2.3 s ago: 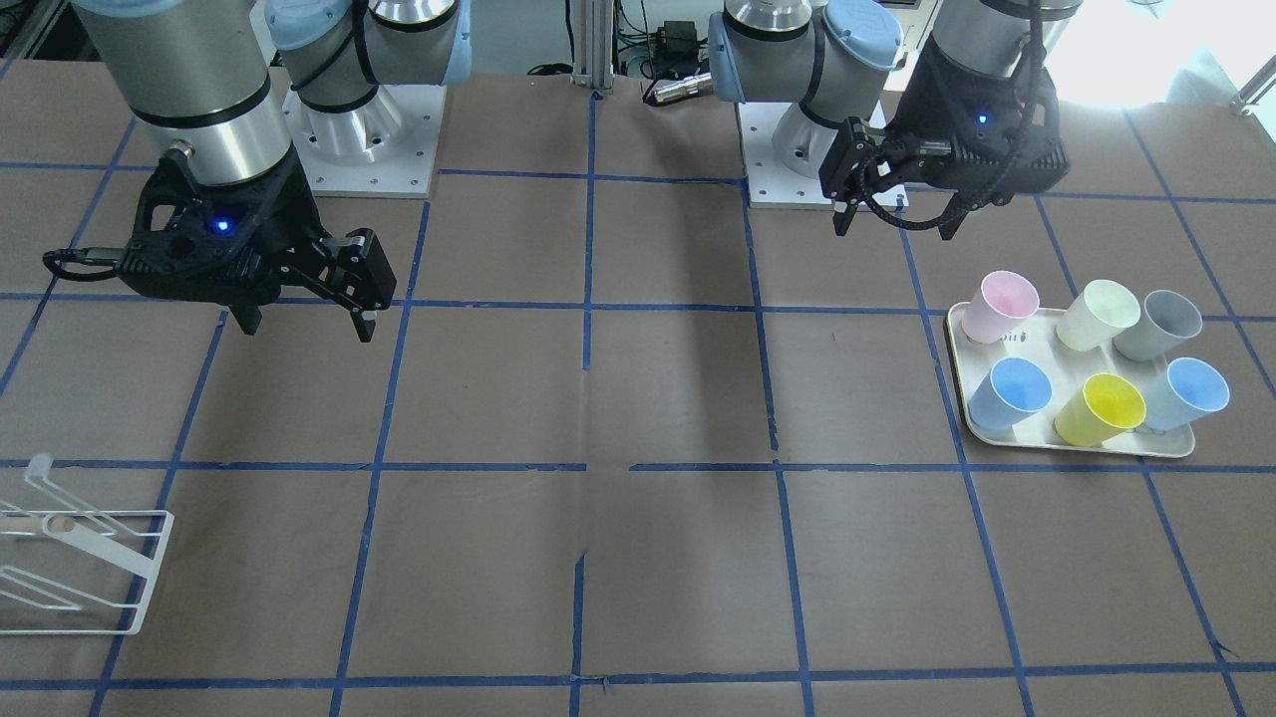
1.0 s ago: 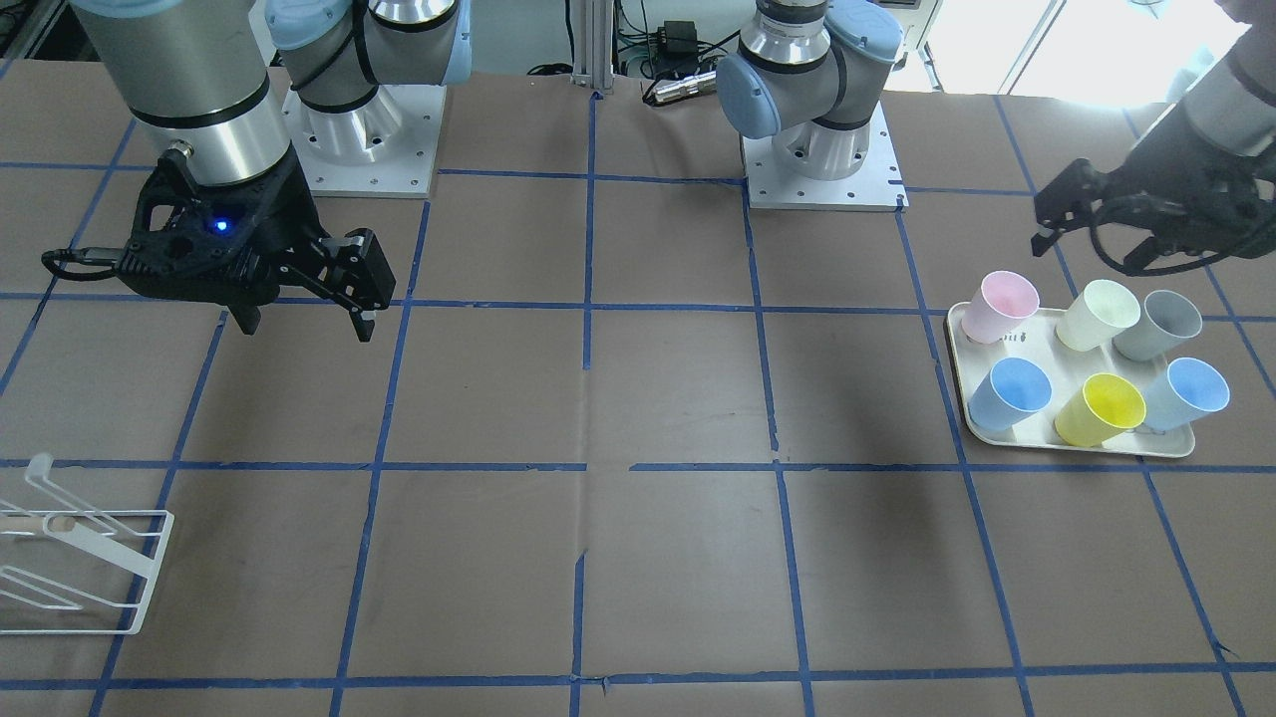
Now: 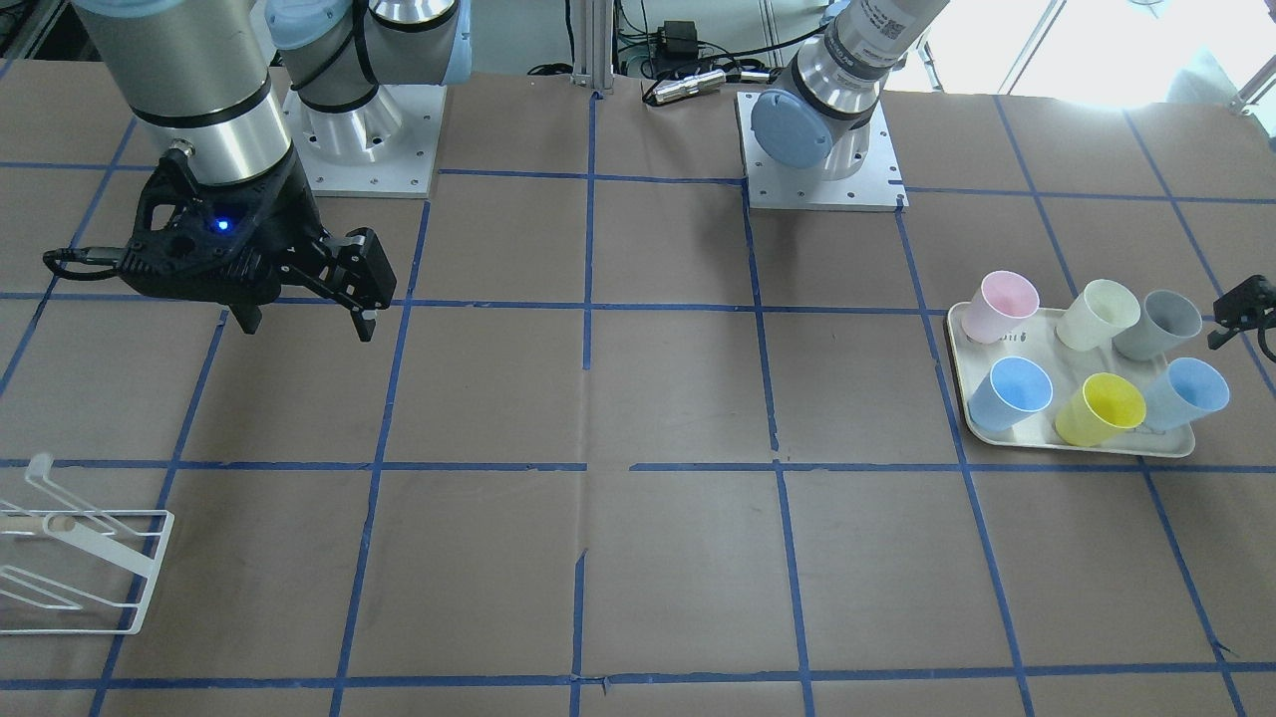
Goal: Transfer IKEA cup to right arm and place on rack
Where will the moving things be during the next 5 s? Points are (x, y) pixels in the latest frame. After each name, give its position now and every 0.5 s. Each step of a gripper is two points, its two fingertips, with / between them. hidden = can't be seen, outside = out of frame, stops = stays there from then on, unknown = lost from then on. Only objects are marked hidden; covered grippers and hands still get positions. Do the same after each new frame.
light blue cup: (1186, 392) (1186, 392) (1186, 392) (1185, 390) (1179, 380) (1120, 321) (1054, 256) (970, 198) (764, 188) (631, 183) (521, 180)
robot's left gripper: outside/(1213, 344) (1264, 392)/(1193, 371) (1272, 407)/(1205, 387) (1246, 405)/(1206, 392) (1211, 391)/(1208, 390) (1265, 363)/(1263, 362) (1206, 278)/(1204, 276) (982, 221)/(981, 219) (778, 215)/(777, 212) (626, 214)/(626, 212) (528, 216)/(528, 213)
robot's right gripper: (363, 331)/(260, 324) (362, 331)/(259, 324) (362, 332)/(259, 325) (360, 333)/(257, 326) (358, 331)/(254, 324) (368, 328)/(266, 326) (349, 334)/(264, 339) (315, 296)/(267, 304) (344, 222)/(313, 223) (347, 178)/(331, 163) (351, 152)/(352, 126)

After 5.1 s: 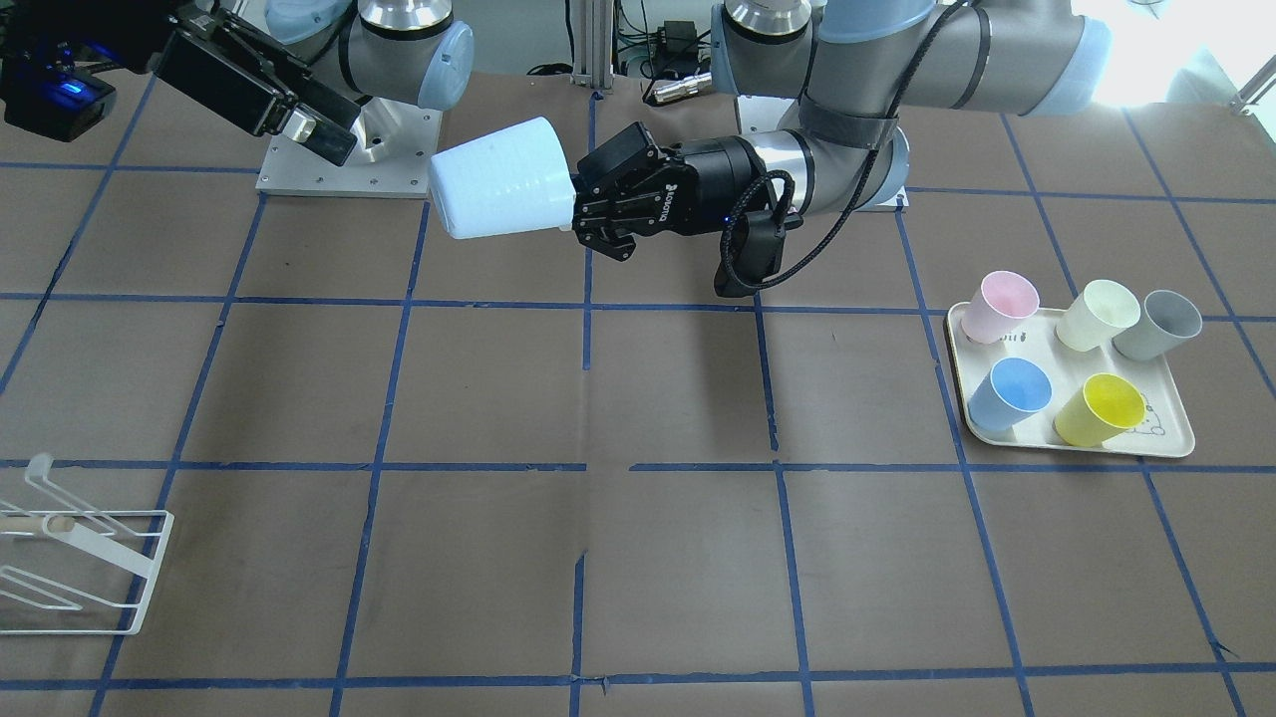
light blue cup: (502, 179) (490, 162) (478, 144) (473, 135) (472, 135) (471, 135) (470, 137) (469, 138) (463, 142) (404, 189) (309, 241)
robot's left gripper: (520, 211)/(520, 208) (500, 180)/(500, 177) (486, 170)/(486, 167) (484, 170)/(484, 167) (483, 168)/(483, 165) (483, 168)/(483, 165) (483, 166)/(483, 163) (482, 171)/(483, 146) (552, 215)/(567, 135) (730, 248)/(746, 189) (813, 295)/(801, 261)
robot's right gripper: (351, 152)/(356, 122) (354, 160)/(370, 114) (427, 164)/(421, 121) (443, 167)/(431, 125) (444, 168)/(433, 127) (444, 181)/(435, 144) (446, 186)/(438, 156) (444, 187)/(437, 157) (435, 188)/(429, 160) (376, 226)/(370, 199) (283, 273)/(260, 245)

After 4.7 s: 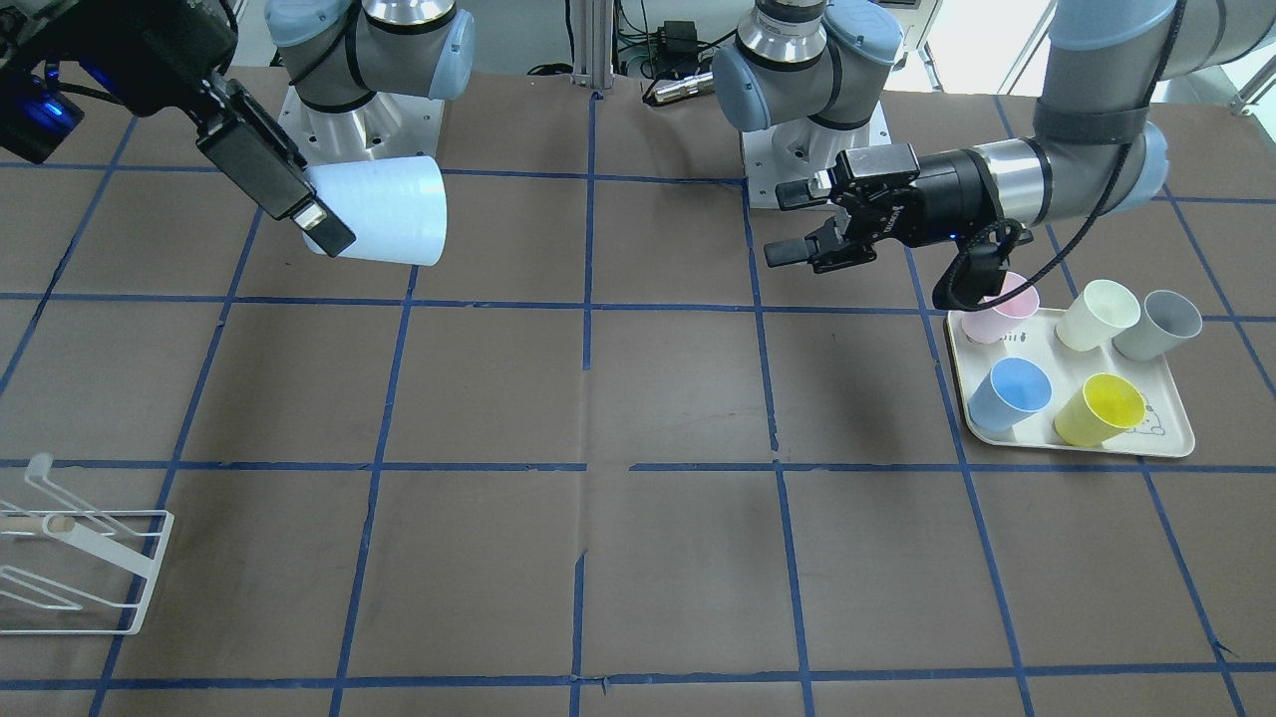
light blue cup: (379, 209) (273, 258) (187, 318) (122, 376) (85, 413) (48, 450) (32, 474) (37, 484) (49, 486) (58, 486) (64, 486)
robot's left gripper: (764, 256)/(775, 203) (826, 312)/(801, 285) (851, 323)/(782, 307) (931, 248)/(838, 245) (917, 241)/(819, 240) stops
robot's right gripper: (343, 245)/(334, 218) (249, 290)/(215, 259) (187, 354)/(129, 324) (132, 411)/(56, 392) (57, 447)/outside (25, 480)/outside (31, 490)/outside (38, 502)/outside (53, 493)/outside (55, 424)/outside (135, 371)/(27, 377)

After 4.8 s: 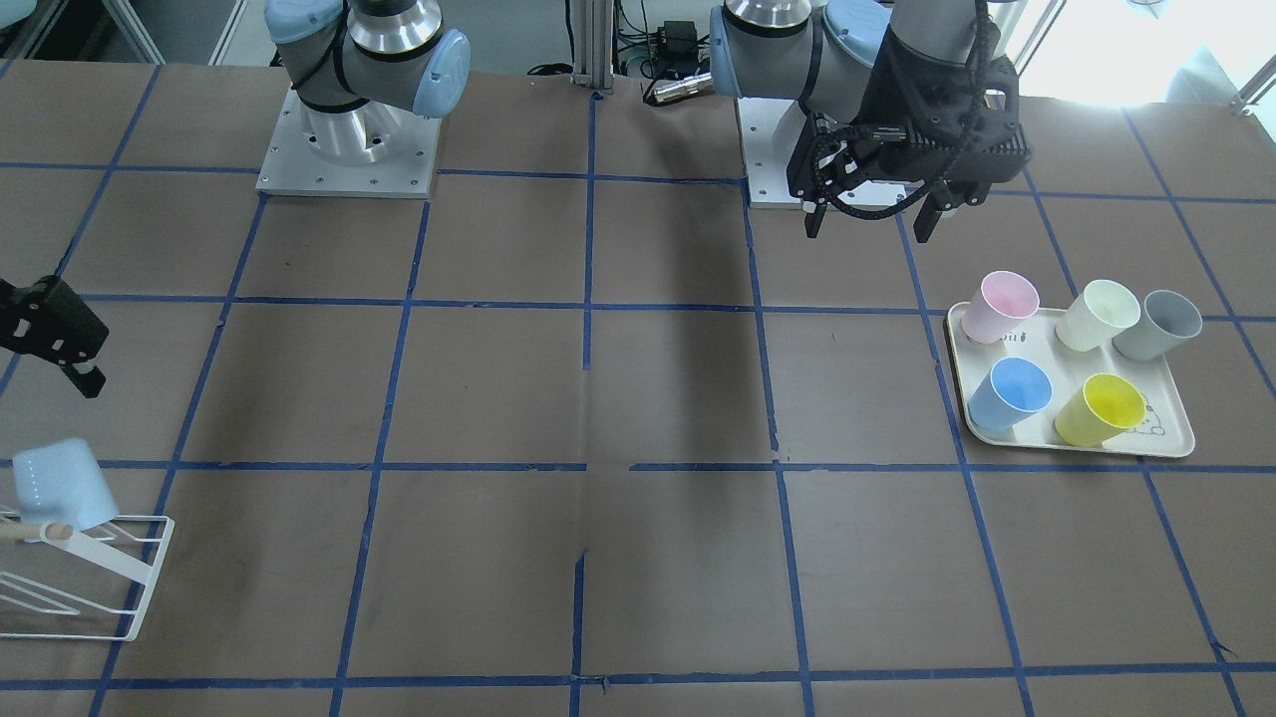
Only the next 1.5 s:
robot's right gripper: (93, 389)/outside (190, 339)/(85, 340) (311, 289)/(207, 286) (361, 271)/(256, 269)

